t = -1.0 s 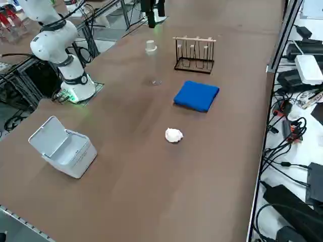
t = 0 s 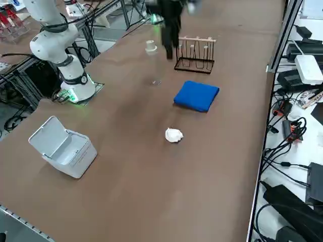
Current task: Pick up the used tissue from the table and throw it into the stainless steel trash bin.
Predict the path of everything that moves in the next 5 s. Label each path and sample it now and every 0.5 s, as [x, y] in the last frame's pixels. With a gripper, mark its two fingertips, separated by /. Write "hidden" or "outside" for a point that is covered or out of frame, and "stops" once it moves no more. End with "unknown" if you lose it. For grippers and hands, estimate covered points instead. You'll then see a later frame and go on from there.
crumpled white tissue: [174, 135] [174, 135] [174, 135] [174, 135] [174, 135] [172, 135] [156, 131] [125, 122] [95, 125] [81, 128] hidden
gripper: [171, 60]/[177, 48] [188, 108]/[188, 94] [176, 129]/[177, 113] [170, 139]/[173, 123] [172, 143]/[174, 128] [172, 142]/[173, 134] [161, 134]/[163, 129] [126, 123]/[128, 118] [87, 125]/[90, 120] [73, 137]/[76, 132] [68, 145]/[71, 138]

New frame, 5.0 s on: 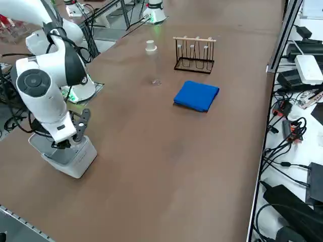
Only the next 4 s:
gripper: [68, 145]/[71, 138] [64, 150]/[70, 132] [90, 140]/[94, 119] [135, 104]/[134, 87] [159, 59]/[158, 44] [163, 40]/[166, 27] [159, 21]/[166, 9] [156, 22]/[163, 11] [156, 22]/[163, 11]

